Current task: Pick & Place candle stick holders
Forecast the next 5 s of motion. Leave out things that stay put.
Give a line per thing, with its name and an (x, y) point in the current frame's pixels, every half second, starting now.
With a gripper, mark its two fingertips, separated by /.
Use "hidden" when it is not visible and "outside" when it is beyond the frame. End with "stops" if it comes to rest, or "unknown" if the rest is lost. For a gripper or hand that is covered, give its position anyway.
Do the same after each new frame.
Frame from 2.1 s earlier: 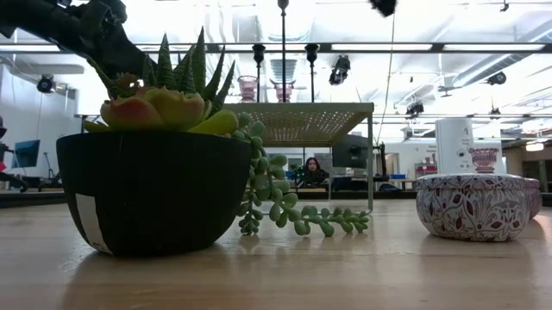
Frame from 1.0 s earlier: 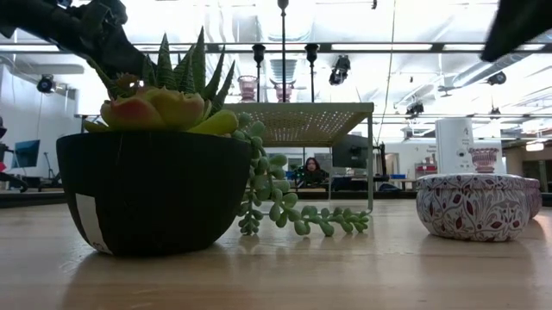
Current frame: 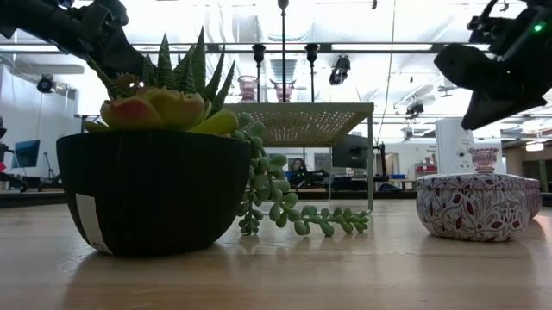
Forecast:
pink glass candlestick holder: (484, 181) (484, 181) (484, 181) (484, 181) hidden (462, 173) (456, 140) (443, 96) (415, 66) (374, 67) (340, 76)
robot's right gripper: (465, 128)/(468, 129) (477, 151)/(498, 151) (479, 166)/(509, 162) (453, 177)/(480, 174) (447, 178)/(461, 177) (442, 174)/(453, 172) (438, 144)/(448, 143) (429, 91)/(436, 92) (411, 51)/(414, 56) (367, 51)/(370, 56) (328, 69)/(331, 73)

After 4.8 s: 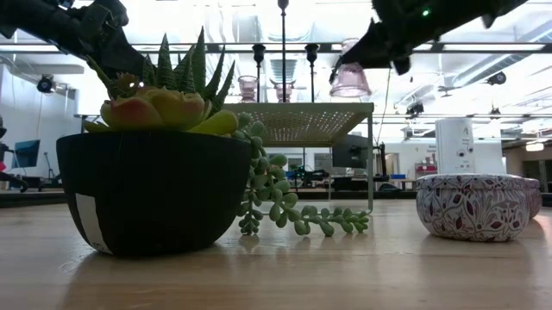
pink glass candlestick holder: (350, 68) (328, 86) (324, 95) stops
robot's right gripper: (341, 61)/(345, 65) (316, 83)/(320, 86) (314, 95)/(318, 99) (314, 98)/(318, 102) (313, 99)/(319, 105) (311, 95)/(316, 101) (309, 92)/(318, 101) (309, 73)/(319, 85) (332, 18)/(338, 34) (406, 19)/(411, 35) (420, 70)/(430, 79)

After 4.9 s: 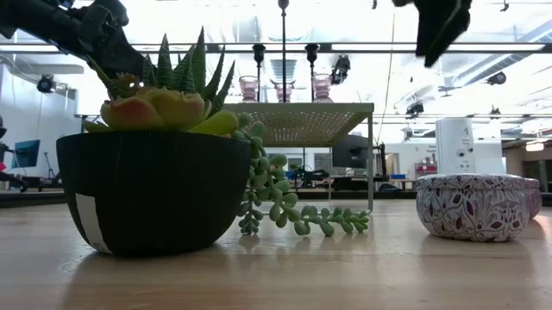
pink patterned round tin: (506, 199) (506, 199) (506, 199) (506, 196) (505, 189) (504, 182) (481, 151) (426, 82) (371, 71) (344, 82) (337, 91)
robot's right gripper: (417, 58)/(425, 68) (442, 110)/(460, 120) (463, 148)/(488, 156) (495, 193)/(517, 195) (490, 228)/(509, 220) (492, 222)/(509, 217) (477, 164)/(495, 167) (411, 83)/(430, 98) (353, 78)/(379, 92) (325, 95)/(352, 105) (319, 108)/(345, 115)

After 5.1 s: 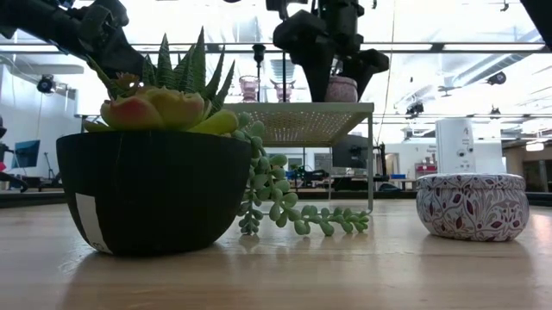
pink patterned round tin: (336, 93) (334, 96) (333, 96) (333, 96) (333, 96) (333, 96) (331, 97) (327, 98) stops
robot's right gripper: (319, 108)/(345, 115) (309, 107)/(340, 116) (313, 103)/(343, 111) (316, 73)/(344, 85) (344, 61)/(371, 69) (349, 77)/(375, 84) (341, 89)/(360, 94) (332, 90)/(347, 93) (362, 59)/(378, 65) outside/(416, 15) (415, 14)/(456, 39)

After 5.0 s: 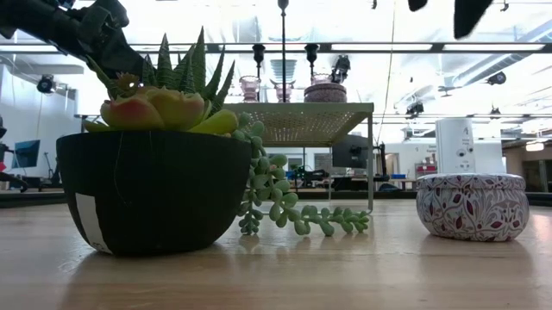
white floral round tin: (473, 207) (473, 207) (473, 207) (473, 207) (473, 207) (473, 207) (473, 207) (471, 205) (426, 131) (349, 64) (312, 59)
robot's right gripper: (415, 14)/(456, 39) (423, 121)/(486, 125) (422, 155)/(486, 153) (422, 181)/(478, 177) (451, 222)/(506, 210) (431, 234)/(490, 223) (437, 240)/(497, 227) (442, 237)/(488, 228) (407, 155)/(456, 164) (308, 66)/(346, 91) (290, 56)/(322, 74)

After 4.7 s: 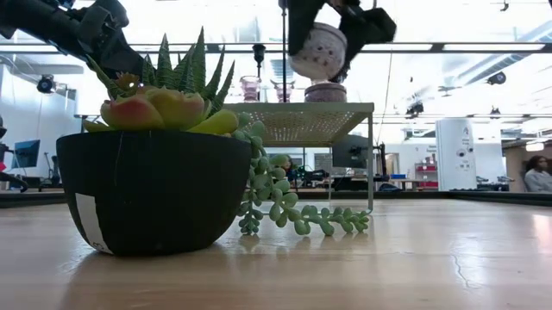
white floral round tin: (317, 52) (308, 64) (300, 74) (292, 82) (288, 88) stops
robot's right gripper: (296, 56)/(328, 79) (282, 63)/(316, 80) (269, 80)/(305, 95) (262, 93)/(299, 107) (264, 94)/(304, 108) (265, 95)/(304, 108) (260, 93)/(307, 108) (261, 75)/(306, 94) (261, 38)/(302, 63) outside/(328, 2) outside

